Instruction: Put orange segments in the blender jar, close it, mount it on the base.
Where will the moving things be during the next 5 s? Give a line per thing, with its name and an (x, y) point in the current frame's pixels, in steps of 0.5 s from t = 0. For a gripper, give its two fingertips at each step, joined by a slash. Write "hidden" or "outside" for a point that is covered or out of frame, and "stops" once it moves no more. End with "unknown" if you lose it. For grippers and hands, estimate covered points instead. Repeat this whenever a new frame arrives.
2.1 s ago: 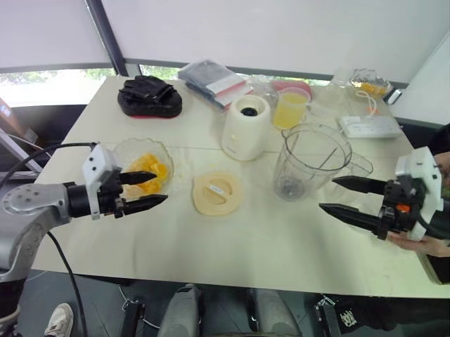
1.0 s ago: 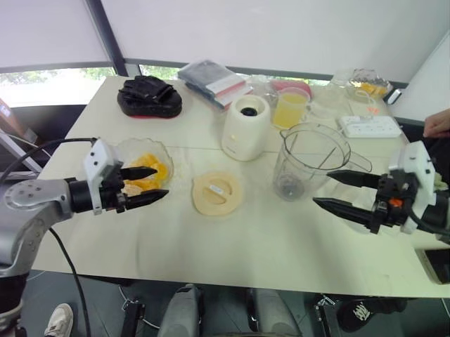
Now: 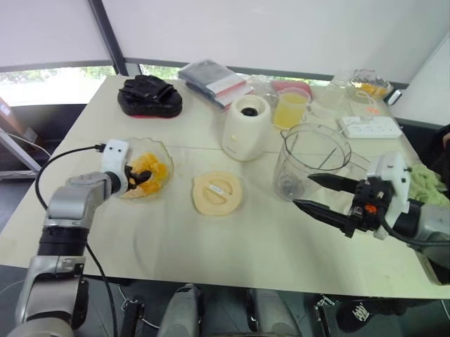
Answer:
left gripper: (151, 173)/(147, 178) (165, 168)/(160, 174) (167, 171)/(162, 176) (169, 169)/(169, 178) (168, 167)/(172, 181) (163, 157)/(167, 178) (158, 147)/(160, 172) (164, 159)/(158, 171) (166, 168)/(161, 170) (168, 175)/(163, 176) (173, 177)/(167, 179)
right gripper: (307, 176)/(292, 201) (307, 177)/(292, 202) (309, 178)/(295, 203) (312, 177)/(295, 202) (313, 177)/(296, 201) (310, 174)/(294, 199) (306, 172)/(290, 197) (301, 177)/(284, 201) (297, 184)/(277, 205) stops

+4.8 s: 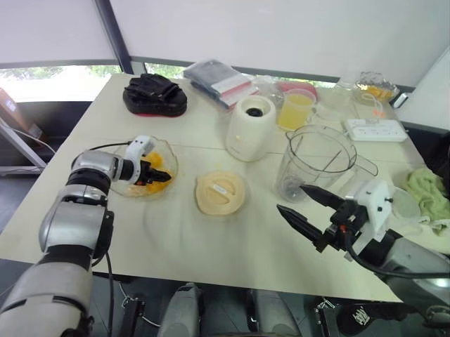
peeled orange segment: (164, 172) (165, 176) (167, 176) (168, 176) (169, 176) (165, 173) (160, 155) (209, 129) (296, 100) (333, 146) (303, 192)
left gripper: (172, 177)/(166, 178) (174, 176)/(169, 180) (174, 175)/(169, 184) (174, 175)/(170, 187) (176, 174)/(171, 189) (173, 170)/(169, 185) (168, 150)/(161, 169) (219, 127)/(212, 136) (307, 104)/(300, 103) (346, 137)/(343, 139) (328, 124)/(340, 155)
right gripper: (300, 186)/(276, 205) (300, 183)/(277, 203) (301, 181)/(279, 202) (301, 176)/(281, 199) (301, 170)/(282, 195) (294, 165)/(277, 190) (291, 164)/(274, 188) (300, 173)/(280, 193) (316, 187)/(291, 203) (346, 202)/(314, 215) (354, 204)/(319, 217)

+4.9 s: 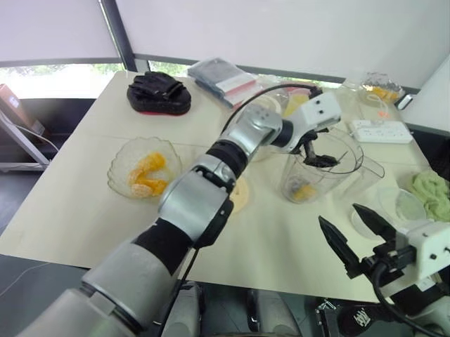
clear plastic measuring cup: (390, 213) (390, 213) (390, 213) (385, 211) (382, 209) (382, 208) (382, 208) (383, 209) (384, 210) (388, 212) (423, 152)
left gripper: (330, 131)/(340, 163) (323, 98)/(341, 125) (272, 155)/(275, 184) (259, 180)/(257, 210) (261, 180)/(260, 210) (259, 177)/(260, 207) (258, 176)/(259, 206) (256, 176)/(257, 207) (255, 177)/(256, 208) (254, 176)/(255, 206) (262, 163)/(266, 194)
right gripper: (353, 204)/(319, 216) (356, 208)/(321, 219) (411, 223)/(373, 220) (443, 237)/(407, 227) (446, 241)/(412, 229) (435, 237)/(406, 225) (428, 231)/(405, 223) (424, 225)/(407, 220) (420, 219)/(409, 218) (420, 218)/(413, 218) (445, 164)/(444, 164)

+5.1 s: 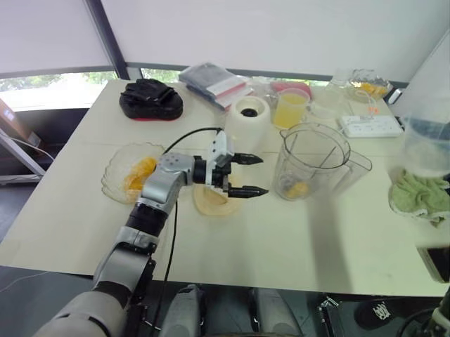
clear plastic measuring cup: (430, 140) (407, 104) (387, 105) (368, 105) (366, 103) (378, 124) (427, 138) (415, 184) (395, 199) (390, 206) (389, 207)
left gripper: (264, 161)/(269, 191) (262, 143)/(271, 172) (261, 141)/(272, 170) (261, 139)/(272, 168) (260, 140)/(271, 170) (259, 142)/(271, 171) (260, 145)/(270, 174) (261, 156)/(265, 189) (262, 165)/(264, 199) (258, 168)/(261, 202) (258, 169)/(261, 203)
right gripper: (449, 153)/(449, 153) (446, 95)/(444, 96) (428, 77)/(423, 79) (409, 63)/(401, 67) (401, 64)/(394, 69) (424, 93)/(416, 98) outside (444, 209)/(437, 206) (425, 212)/(418, 210) (423, 215)/(412, 215) (426, 221)/(410, 218)

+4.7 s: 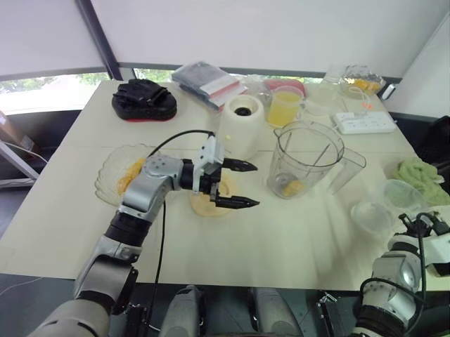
peeled orange segment: (293, 188) (293, 188) (293, 188) (298, 190) (298, 190) (298, 190) (298, 190) (298, 190) (298, 190) (298, 190) (302, 192)
clear plastic measuring cup: (390, 207) (389, 207) (387, 208) (392, 212) (393, 214) (395, 215) (394, 214) (394, 214) (394, 214) (394, 214) (399, 218)
cream blender lid: (214, 194) (214, 194) (214, 194) (217, 194) (217, 194) (217, 194) (217, 194) (217, 194) (218, 193) (221, 192) (230, 180)
clear blender jar: (309, 159) (309, 159) (309, 159) (316, 161) (316, 161) (316, 161) (316, 161) (316, 161) (316, 161) (316, 161) (322, 164)
left gripper: (257, 168)/(260, 203) (259, 169)/(262, 203) (261, 169)/(264, 204) (254, 167)/(257, 198) (229, 164)/(227, 191) (221, 176)/(212, 202) (222, 178)/(215, 204) (222, 179)/(217, 200) (224, 182)/(221, 196) (224, 185)/(223, 192) (231, 172)/(232, 182)
right gripper: (424, 216)/(411, 216) (428, 224)/(409, 219) (432, 232)/(406, 222) (412, 240)/(385, 233) (337, 203)/(318, 211) (313, 189)/(296, 201) (313, 191)/(295, 203) (316, 190)/(297, 202) (318, 189)/(298, 201) (320, 190)/(300, 202) (337, 197)/(314, 204)

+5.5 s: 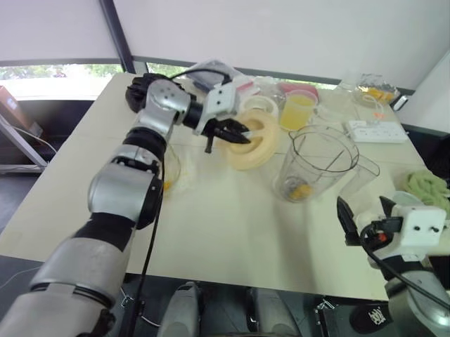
peeled orange segment: (302, 192) (301, 192) (300, 191) (298, 190) (298, 192) (296, 195) (286, 195) (285, 195) (285, 195) (281, 196) (277, 197)
cream blender lid: (250, 140) (263, 131) (271, 129) (279, 126) (289, 125) (299, 125) (304, 142) (302, 140) (303, 136) (306, 129) (309, 121)
clear blender jar: (322, 164) (320, 163) (318, 163) (316, 162) (315, 164) (311, 165) (301, 166) (300, 165) (300, 164) (294, 166) (287, 167)
left gripper: (250, 131)/(250, 142) (263, 122)/(263, 135) (272, 120)/(272, 133) (281, 118)/(281, 131) (290, 115)/(289, 129) (301, 116)/(299, 130) (309, 133)/(306, 145) (307, 130)/(304, 143) (307, 126)/(304, 139) (310, 119)/(308, 132) (313, 112)/(311, 125)
right gripper: (380, 196)/(338, 197) (381, 188)/(341, 188) (377, 180)/(342, 180) (373, 173)/(343, 173) (361, 172)/(343, 173) (351, 172)/(342, 173) (339, 171)/(331, 172) (337, 170)/(329, 170) (337, 169)/(329, 170) (332, 169)/(324, 170) (326, 169)/(318, 170)

